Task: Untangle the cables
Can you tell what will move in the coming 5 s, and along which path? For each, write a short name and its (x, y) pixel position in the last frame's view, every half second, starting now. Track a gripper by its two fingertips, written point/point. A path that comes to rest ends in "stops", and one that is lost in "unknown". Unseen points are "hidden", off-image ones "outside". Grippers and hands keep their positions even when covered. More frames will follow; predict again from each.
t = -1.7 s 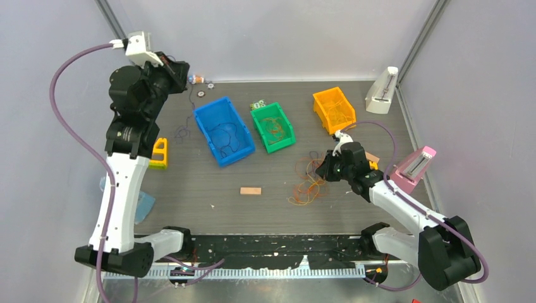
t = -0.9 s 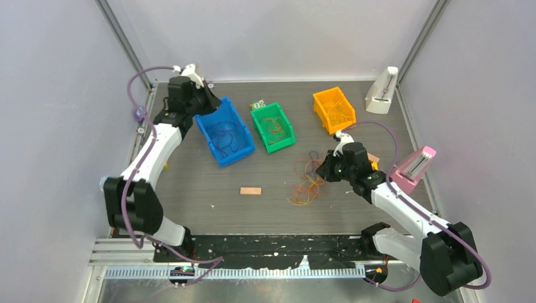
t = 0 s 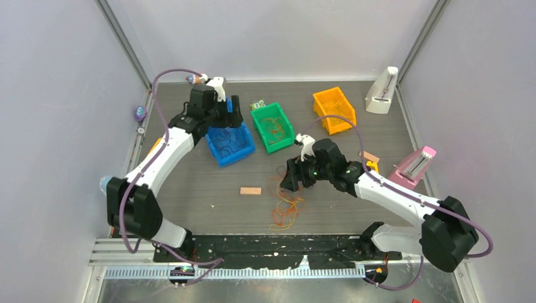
long orange cable: (285, 204) (285, 201) (286, 200) (287, 198) (289, 192) (291, 190) (291, 189) (282, 182) (270, 173) (259, 164) (245, 154)
yellow cable: (286, 208) (286, 205) (287, 204) (289, 200) (290, 192) (293, 191) (294, 190) (292, 185) (289, 180) (285, 174) (283, 175)
dark purple cable: (286, 181) (287, 181) (289, 181) (291, 178) (294, 172) (296, 171) (298, 171) (294, 171) (287, 171) (280, 171) (277, 173)
short orange cable: (286, 203) (286, 200) (287, 199) (288, 198) (289, 195) (290, 194) (291, 194) (291, 188) (291, 181) (291, 173) (285, 174)
robot's left gripper: (220, 118)/(242, 119) (247, 160)/(264, 166) (262, 175)/(277, 181) (268, 179)/(281, 187) (270, 179)/(283, 186) (276, 170)/(288, 177) (280, 170)/(280, 170) (241, 161)/(242, 161) (214, 155)/(215, 155) (201, 142)/(202, 142) (220, 138)/(220, 138)
robot's right gripper: (282, 184)/(295, 178) (300, 179)/(314, 177) (299, 182)/(306, 181) (304, 174)/(304, 174) (305, 165)/(305, 164) (305, 169)/(305, 168) (309, 172)/(310, 172) (347, 168)/(348, 168) (345, 171)/(346, 171) (330, 169)/(353, 175) (281, 176)/(300, 166)

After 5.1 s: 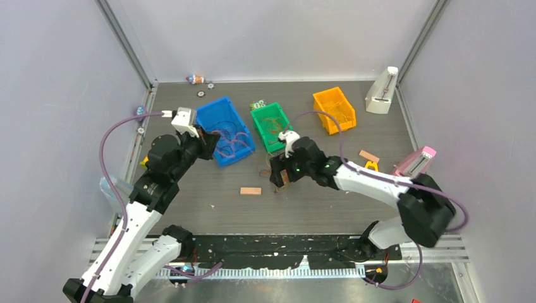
long orange cable: (241, 151) (231, 149) (220, 147) (232, 150) (233, 161) (233, 172) (233, 182) stops
yellow cable: (282, 176) (296, 174) (309, 172) (317, 174) (319, 172) (322, 170) stops
dark purple cable: (276, 173) (283, 173) (289, 173) (292, 172) stops
robot's left gripper: (218, 134)/(219, 134) (189, 130)/(190, 130) (159, 131)/(159, 130) (197, 130)/(198, 130) (217, 147)/(218, 147) (214, 153)/(221, 154) (228, 147)/(247, 153) (245, 144)/(264, 155) (273, 149)/(284, 165) (270, 159)/(280, 174) (277, 175)/(280, 180)
robot's right gripper: (272, 179)/(290, 168) (291, 181)/(305, 177) (333, 173)/(338, 175) (329, 173)/(330, 173) (324, 156)/(325, 156) (322, 160)/(323, 160) (321, 153)/(322, 153) stops

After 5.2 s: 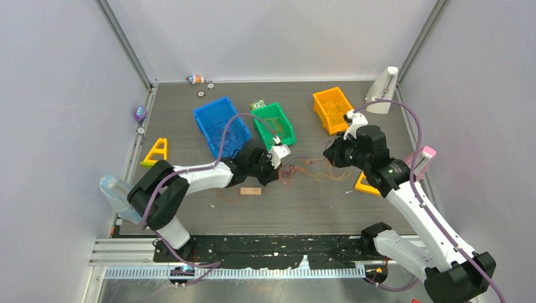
yellow cable: (326, 170) (312, 175) (315, 176) (312, 177) hidden (309, 170) (316, 172) stops
dark purple cable: (292, 169) (283, 171) (283, 167) (282, 167) (285, 167) (297, 173) (304, 177) stops
robot's left gripper: (278, 177)/(278, 177) (275, 168)/(276, 169) (272, 162)/(272, 162) (270, 162)/(270, 162) (248, 139)/(249, 139) (217, 130)/(217, 130) (221, 154)/(221, 154) (228, 192)/(228, 192) (216, 187)/(238, 189) (205, 182)/(229, 181) (206, 192)/(230, 187)
robot's right gripper: (325, 153)/(326, 153) (312, 171)/(333, 170) (291, 176)/(307, 165) (279, 182)/(293, 168) (291, 175)/(293, 175) (332, 172)/(335, 172) (312, 166)/(334, 165) (293, 173)/(313, 168) (277, 178)/(296, 170) stops

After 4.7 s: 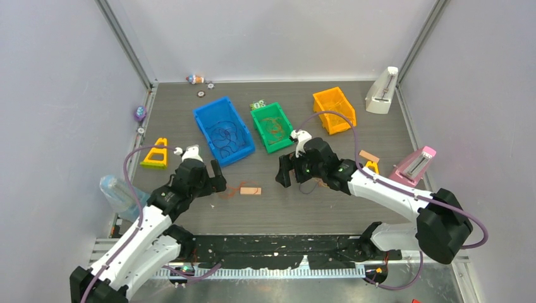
long orange cable: (232, 190) (233, 188) (237, 178) (239, 174) (249, 150) (265, 128) (285, 106) (286, 122) (283, 133) (281, 134) (278, 130)
robot's left gripper: (201, 186)/(225, 181) (213, 191)/(233, 186) (223, 181)/(235, 176) (223, 184)/(224, 183) (230, 157)/(231, 157) (258, 119)/(258, 119) (277, 97)/(278, 97) (280, 118)/(280, 118) (278, 124)/(279, 124) (275, 125)/(276, 125) (273, 124)/(273, 124)
robot's right gripper: (277, 179)/(295, 170) (278, 178)/(296, 169) (280, 176)/(298, 167) (282, 178)/(301, 169) (283, 176)/(302, 167) (302, 160)/(325, 154) (311, 157)/(335, 153) (312, 157)/(336, 153) (305, 143)/(324, 149) (299, 134)/(314, 142) (277, 129)/(292, 139)

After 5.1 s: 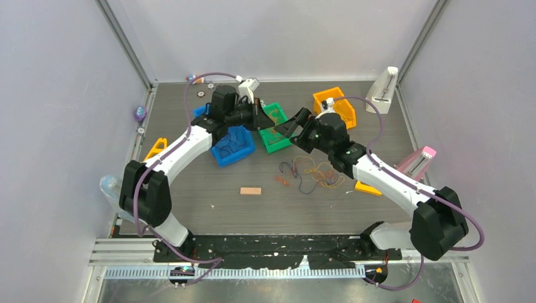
robot's right gripper: (276, 128)/(290, 139) (283, 130)/(294, 141) (292, 138)/(301, 146) (291, 142)/(296, 146) (290, 126)/(291, 126) (288, 125)/(302, 129) (302, 126)/(315, 130) (299, 134)/(308, 137) (295, 130)/(296, 130) (274, 118)/(275, 118) (275, 128)/(276, 128)

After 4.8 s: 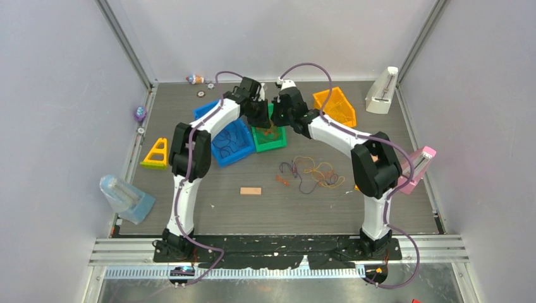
short orange cable: (283, 181) (283, 181) (283, 181) (283, 181) (283, 181) (283, 181) (284, 182) (281, 182) (273, 173) (270, 180) (264, 185)
robot's left gripper: (267, 127)/(270, 126) (260, 116)/(271, 115) (230, 110)/(247, 109) (226, 142)/(244, 141) (246, 148)/(262, 153) (270, 167)/(285, 173) (274, 174)/(288, 180) (279, 184)/(279, 184) (269, 166)/(269, 166) (261, 182)/(262, 182) (258, 187)/(259, 187)
robot's right gripper: (273, 119)/(273, 118) (277, 129)/(277, 129) (273, 133)/(274, 133) (272, 134)/(281, 132) (273, 120)/(292, 116) (307, 161)/(327, 158) (303, 166)/(320, 163) (303, 171)/(320, 168) (308, 174)/(324, 172) (319, 157)/(341, 165) (317, 163)/(333, 171)

